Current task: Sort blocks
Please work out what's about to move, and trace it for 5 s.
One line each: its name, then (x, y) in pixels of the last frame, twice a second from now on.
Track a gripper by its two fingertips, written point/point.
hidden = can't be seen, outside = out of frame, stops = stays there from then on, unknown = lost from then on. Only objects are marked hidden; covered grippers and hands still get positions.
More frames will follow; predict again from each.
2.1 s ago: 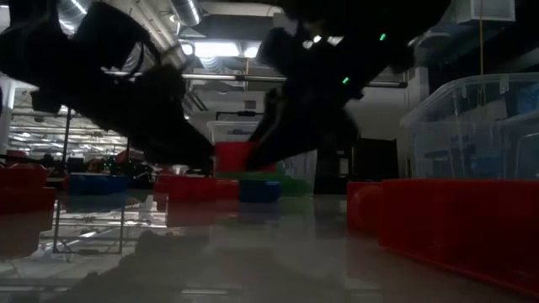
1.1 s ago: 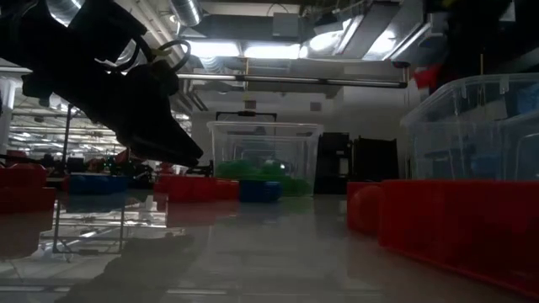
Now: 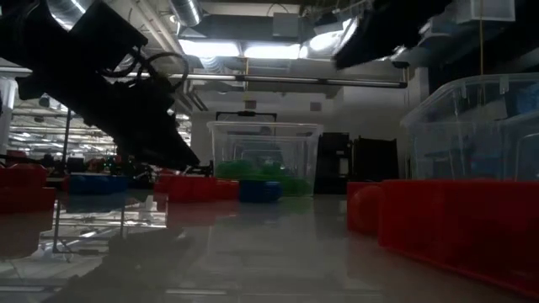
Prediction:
red block: (190, 189) (183, 191) (190, 192) (201, 192) (212, 192) (223, 192) (310, 99) hidden hidden hidden hidden
robot's left gripper: (186, 168)/(197, 165) (180, 180)/(187, 177) (195, 169)/(197, 162) (148, 181)/(153, 183) (171, 198)/(175, 201) (168, 197)/(172, 199) (169, 196)/(172, 196) (169, 195)/(173, 196) (174, 192)/(180, 191) (207, 164)/(220, 156) (203, 175)/(216, 174)
robot's right gripper: (334, 68)/(332, 62) (264, 130)/(263, 112) (212, 147)/(223, 137) (181, 195)/(200, 182) (177, 207)/(192, 195) (196, 203)/(202, 193) (284, 112)/(281, 104) (410, 86)/(408, 77) (456, 119)/(452, 104) (396, 90)/(396, 73) (347, 109)/(343, 87)

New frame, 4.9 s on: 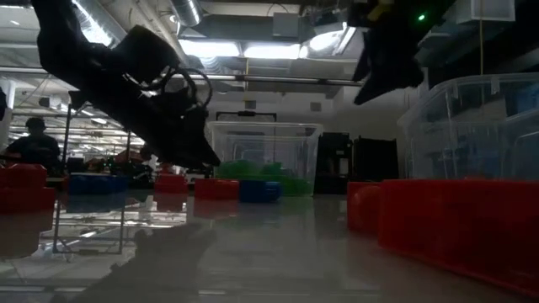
red block: (216, 189) (210, 191) (188, 192) (174, 194) (165, 194) stops
robot's left gripper: (204, 168)/(219, 166) (201, 190)/(211, 189) (160, 193)/(159, 188) (159, 184)/(146, 180) (159, 181)/(143, 178) (160, 180)/(144, 177) (153, 181)/(142, 175) (156, 176)/(149, 170) (157, 181)/(152, 177) stops
robot's right gripper: (355, 103)/(352, 82) (314, 114)/(312, 93) (226, 134)/(223, 107) (191, 177)/(185, 147) (176, 200)/(172, 179) (178, 201)/(172, 178) (203, 204)/(187, 184) (180, 156)/(181, 155) (183, 190)/(192, 167) (189, 154)/(195, 141) (171, 207)/(189, 188)

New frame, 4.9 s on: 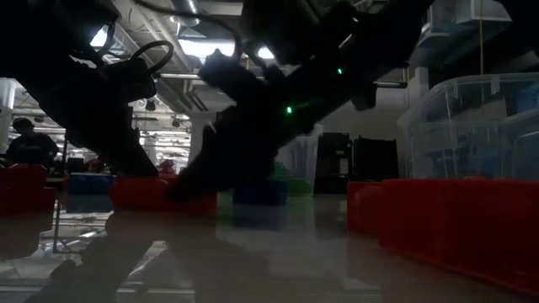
red block: (163, 194) (163, 194) (182, 172) (273, 102) (389, 64) (450, 97) (496, 144) (473, 165) (473, 177) stops
small red block: (371, 208) (371, 208) (371, 208) (371, 208) (371, 208) (371, 208) (371, 208) (371, 208) (371, 208) (366, 208) (340, 206)
robot's left gripper: (156, 182)/(152, 177) (157, 181)/(153, 176) (164, 153)/(157, 142) (157, 131)/(147, 116) (155, 137)/(146, 125) (156, 137)/(146, 125) (156, 136)/(147, 123) (158, 133)/(150, 119) (158, 133)/(150, 119) (158, 133)/(150, 119) (158, 136)/(150, 124)
robot's right gripper: (169, 194)/(187, 178) (170, 207)/(185, 189) (191, 194)/(198, 174) (281, 101)/(275, 92) (409, 66)/(406, 54) (452, 90)/(449, 78) (497, 117)/(486, 104) (433, 73)/(417, 76) (374, 88)/(323, 84) (395, 183)/(327, 163) (378, 199)/(302, 174)

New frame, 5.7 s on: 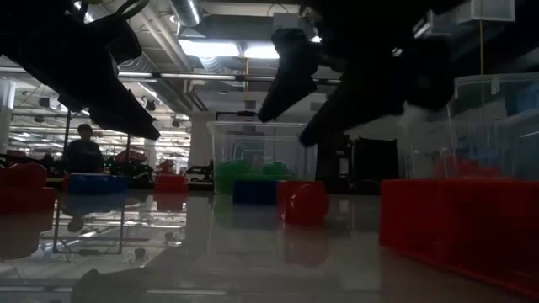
small red block: (303, 203) (301, 202) (299, 202) hidden hidden hidden (394, 176) (391, 77) (443, 58) (483, 130) (507, 174)
robot's right gripper: (303, 143)/(262, 120) (306, 189)/(270, 173) (300, 216)/(277, 194) (309, 210)/(282, 186) (442, 171)/(385, 161) (430, 216)/(377, 200) (412, 199)/(388, 192) (381, 77)/(368, 72) (435, 55)/(428, 51) (475, 122)/(466, 115) (462, 110)/(448, 103)

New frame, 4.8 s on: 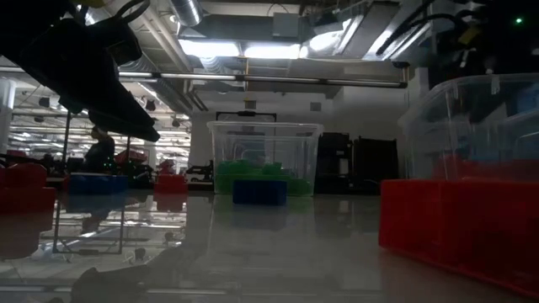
small red block: hidden hidden hidden hidden hidden hidden (416, 174) (399, 95) (428, 93) (467, 111) (506, 159)
robot's right gripper: (474, 122)/(463, 113) (397, 72)/(386, 73) (389, 64)/(342, 88) outside/(468, 175) outside/(481, 226) (459, 222)/(418, 208) (432, 193)/(403, 182) (410, 98)/(390, 91) (449, 74)/(438, 70) (468, 102)/(450, 94) (402, 45)/(370, 56)

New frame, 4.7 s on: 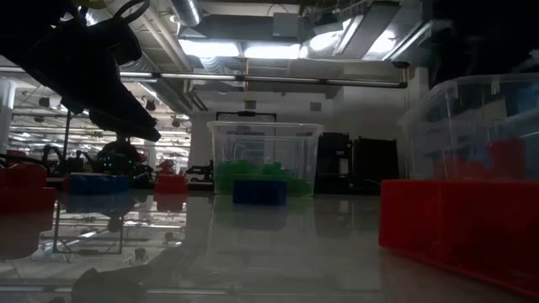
red block: (467, 229) (467, 229) (449, 226) (381, 216) (313, 205) (288, 201) (288, 201) (288, 201) (288, 201) (280, 201) (256, 200)
red block: hidden hidden hidden hidden (347, 204) (360, 203) (360, 203) (358, 199) (351, 191) (340, 196) (341, 179)
robot's right gripper: (459, 101)/(434, 94) (393, 37)/(343, 56) outside/(394, 104) outside/(439, 187) (443, 203)/(351, 178) (425, 141)/(347, 144) (465, 217)/(381, 196) (422, 215)/(384, 201) (411, 168)/(392, 164) (415, 168)/(397, 166) (454, 222)/(376, 199)

